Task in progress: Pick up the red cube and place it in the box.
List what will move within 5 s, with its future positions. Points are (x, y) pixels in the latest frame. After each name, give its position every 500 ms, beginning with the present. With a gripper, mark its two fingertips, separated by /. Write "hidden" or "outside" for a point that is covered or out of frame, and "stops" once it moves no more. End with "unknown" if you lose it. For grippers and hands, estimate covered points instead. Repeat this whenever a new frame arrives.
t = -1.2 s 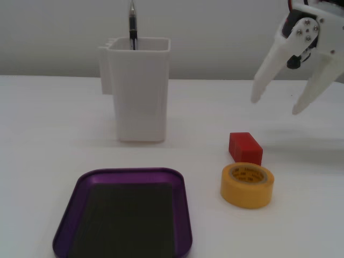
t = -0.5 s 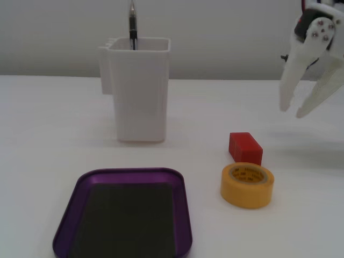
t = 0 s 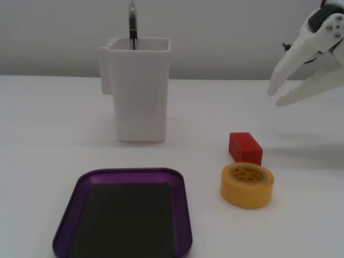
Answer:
red cube: (246, 149) (246, 149) (246, 149) (246, 149) (245, 143) (243, 116) (241, 89) (192, 127) (152, 170) (155, 188) (155, 191)
gripper: (275, 90)/(273, 88) (281, 107)/(272, 102) (266, 124)/(241, 122) (250, 141)/(224, 139) (248, 156)/(232, 156) (254, 136)/(247, 135) (251, 80)/(245, 74) (179, 137)/(170, 131) (150, 185)/(142, 181) (152, 195)/(144, 192) (148, 169)/(123, 161)

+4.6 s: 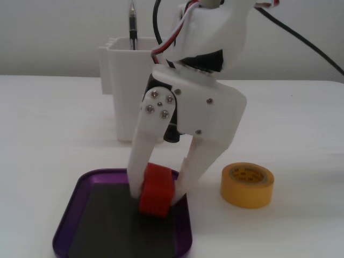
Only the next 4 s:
red cube: (157, 190) (154, 191) (151, 192) (148, 193) stops
gripper: (155, 196)/(144, 192) (145, 151)/(116, 141) (189, 76)/(155, 64) (271, 52)/(245, 38) (304, 111)/(283, 97) (303, 148)/(285, 134) (306, 156)/(298, 149) (310, 161)/(310, 161) (310, 161)/(310, 161)

